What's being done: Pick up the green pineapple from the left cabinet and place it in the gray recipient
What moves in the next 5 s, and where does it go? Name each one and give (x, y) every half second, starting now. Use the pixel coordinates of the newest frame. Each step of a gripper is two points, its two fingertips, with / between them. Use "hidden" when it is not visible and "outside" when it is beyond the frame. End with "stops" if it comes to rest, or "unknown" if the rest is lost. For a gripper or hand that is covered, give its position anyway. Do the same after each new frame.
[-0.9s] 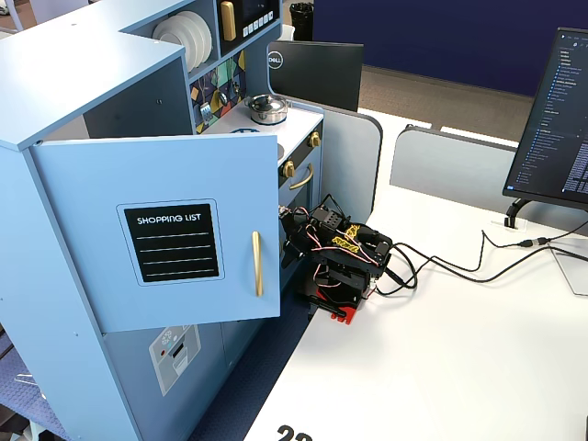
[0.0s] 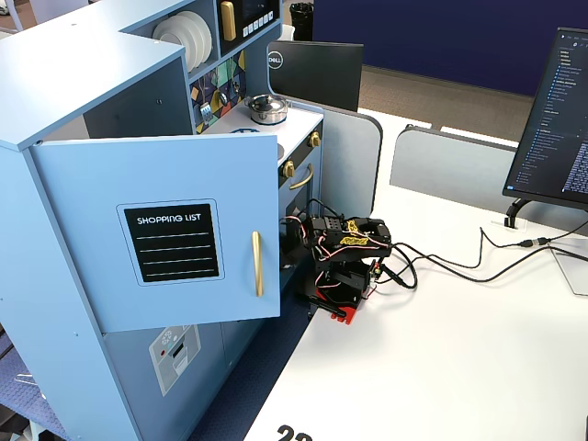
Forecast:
green toy pineapple: hidden hidden hidden hidden hidden hidden (261, 132) (241, 123) (220, 125) hidden hidden
robot gripper: (240, 262)/(242, 254) (225, 255)/(225, 239) (202, 253)/(202, 232) (193, 248)/(193, 231) (184, 244)/(184, 230) (192, 232)/(193, 220) (235, 168)/(240, 158) (229, 133)/(239, 125) (210, 137)/(222, 130) (212, 153)/(227, 143) (241, 189)/(249, 179)

